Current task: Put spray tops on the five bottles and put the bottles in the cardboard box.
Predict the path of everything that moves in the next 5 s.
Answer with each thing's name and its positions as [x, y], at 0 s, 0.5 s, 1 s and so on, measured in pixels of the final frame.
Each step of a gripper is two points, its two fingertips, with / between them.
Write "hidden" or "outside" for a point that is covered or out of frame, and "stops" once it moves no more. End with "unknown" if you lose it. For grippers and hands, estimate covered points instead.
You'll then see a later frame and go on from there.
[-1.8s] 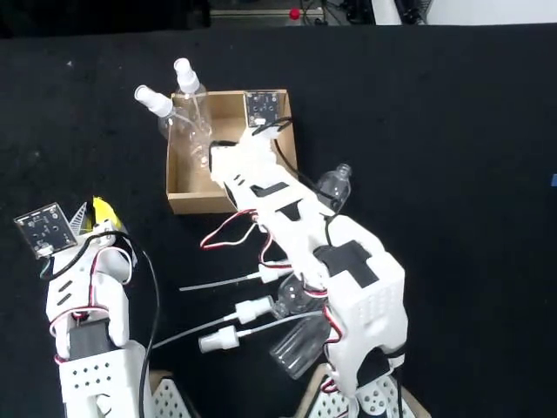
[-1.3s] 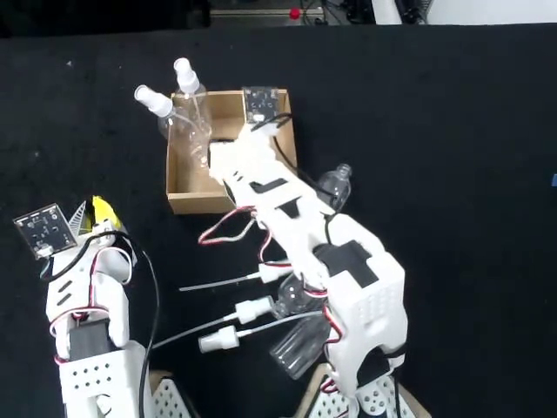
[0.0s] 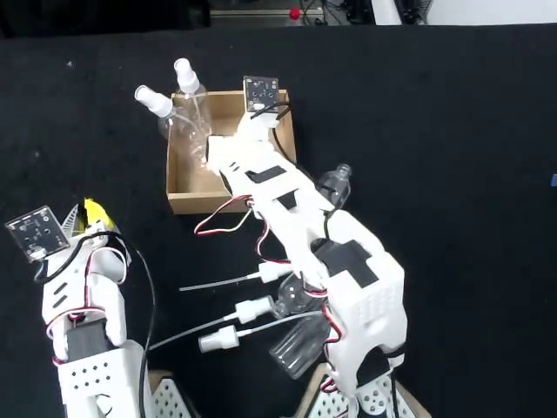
left gripper: [87, 199]/[77, 205] [87, 199]/[77, 205] [87, 199]/[77, 205] [87, 199]/[77, 205] [104, 204]/[94, 209] [122, 209]/[111, 213] [164, 247]/[155, 245] [228, 306]/[220, 295] [312, 361]/[296, 344] [316, 366]/[294, 344] [320, 370]/[292, 344]
right gripper: [208, 145]/[218, 140] [206, 146]/[217, 142] [204, 148]/[214, 144] [205, 145]/[216, 140] [272, 159]/[283, 154] [339, 173]/[349, 169] [400, 197]/[410, 195] [459, 227]/[469, 227] [524, 251]/[533, 254] [535, 261]/[544, 266] [547, 272]/[554, 277]

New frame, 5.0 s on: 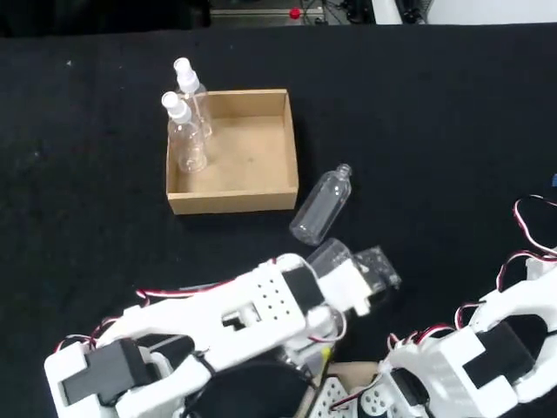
clear plastic bottle: [311, 336] [311, 336] [312, 333] [311, 331] [310, 329] [304, 322] [278, 304] [221, 270] [143, 272] [56, 284] [34, 286]
left gripper: [320, 370]/[292, 344] [309, 374]/[285, 347] [305, 366]/[285, 335] [318, 366]/[292, 335] [318, 359]/[295, 331] [309, 348]/[290, 321] [279, 328]/[264, 302] [219, 294]/[205, 269] [148, 296]/[130, 270] [82, 311]/[54, 285] [63, 315]/[32, 291]
right gripper: [547, 272]/[554, 277] [547, 272]/[554, 277] [548, 272]/[555, 277] outside outside outside outside [500, 222]/[510, 225] [447, 202]/[458, 201] [337, 210]/[344, 203] [266, 260]/[270, 249]

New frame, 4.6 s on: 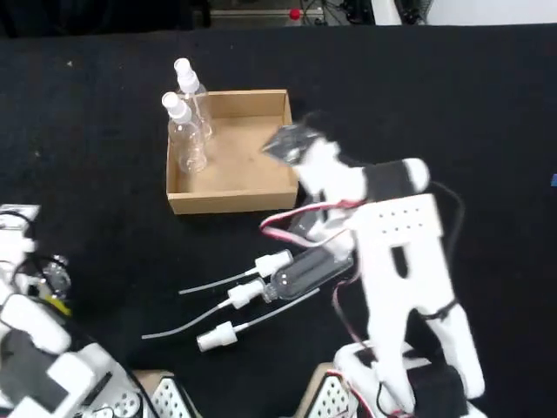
left gripper: [70, 313]/[39, 287] [61, 315]/[30, 292] [66, 308]/[38, 287] [68, 303]/[41, 282] [58, 301]/[30, 280] outside outside outside outside outside outside
right gripper: [313, 213]/[320, 206] [254, 272]/[258, 259] [254, 272]/[258, 259] [250, 278]/[253, 265] [230, 308]/[233, 292] [211, 337]/[213, 316] [210, 351]/[208, 326] [218, 350]/[214, 325] [223, 346]/[218, 324] [225, 344]/[220, 325] [223, 318]/[222, 301]

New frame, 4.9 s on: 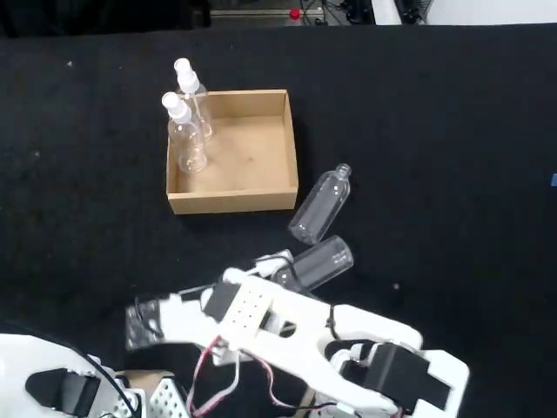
clear plastic bottle: hidden hidden [12, 218] [94, 199] [178, 202] [215, 214] [228, 216] [228, 216] [228, 216] [223, 214] [198, 201]
white spray top with tube: hidden [237, 237] [284, 141] [316, 85] [336, 63] [298, 64] [249, 81] [234, 118] [229, 166] [221, 175] [189, 163]
left gripper: outside outside [37, 210]/[3, 199] [120, 191]/[80, 183] [204, 186]/[158, 180] [242, 193]/[195, 185] [257, 196]/[211, 185] [257, 196]/[211, 185] [257, 196]/[211, 185] [250, 194]/[203, 184] [222, 177]/[173, 175]
right gripper: [223, 336]/[218, 319] [222, 244]/[235, 228] [266, 132]/[292, 124] [298, 68]/[334, 67] [318, 43]/[359, 50] [279, 48]/[320, 56] [229, 70]/[270, 72] [214, 108]/[253, 100] [213, 147]/[249, 126] [285, 140]/[308, 128] [326, 145]/[339, 142]

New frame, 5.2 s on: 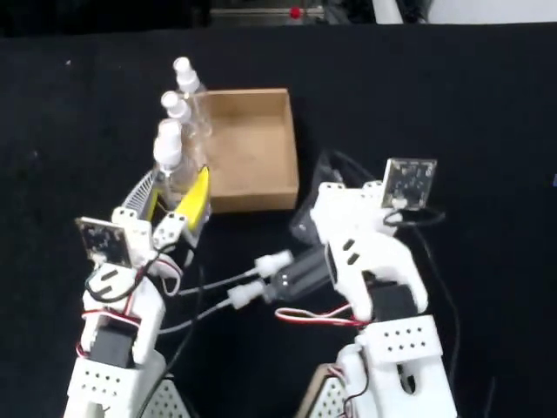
clear plastic bottle: [183, 193] [97, 183] [94, 181] [109, 179] [142, 163] [167, 161] [181, 158] stops
white spray top with tube: [171, 157] [73, 150] [70, 150] [91, 144] [129, 126] [160, 126] [175, 123] [176, 122] [176, 123] [177, 126] [180, 128]
left gripper: [206, 166]/[156, 169] [113, 150]/[63, 171] [107, 146]/[57, 166] [127, 148]/[77, 165] [164, 137]/[118, 145] [191, 140]/[146, 145] [203, 139]/[158, 142] [204, 137]/[159, 140] [205, 137]/[159, 141] [206, 139]/[161, 143] [207, 143]/[163, 147]

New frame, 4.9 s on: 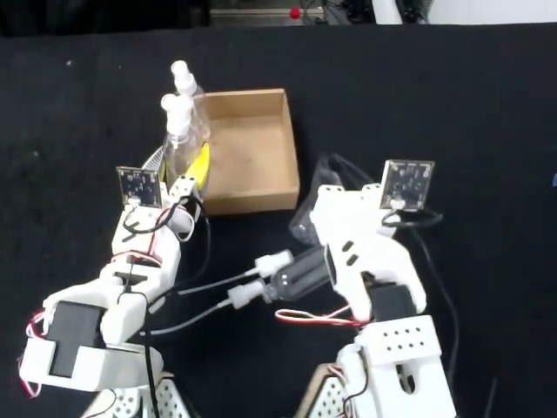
clear plastic bottle: [184, 160] [184, 162] [185, 163] [185, 165] [185, 167] [185, 169] [184, 169] [184, 169] [184, 169] [185, 171] [191, 181]
white spray top with tube: [179, 128] [181, 130] [182, 132] [183, 135] [182, 137] [182, 140] [182, 140] [182, 140] [182, 140] [183, 143] [187, 159]
left gripper: [207, 143]/[163, 146] [208, 144]/[164, 148] [209, 146]/[165, 149] [209, 148]/[165, 151] [208, 151]/[165, 154] [207, 154]/[165, 157] [207, 154]/[165, 158] [208, 154]/[165, 158] [208, 154]/[165, 158] [210, 155]/[167, 157] [220, 157]/[172, 157]

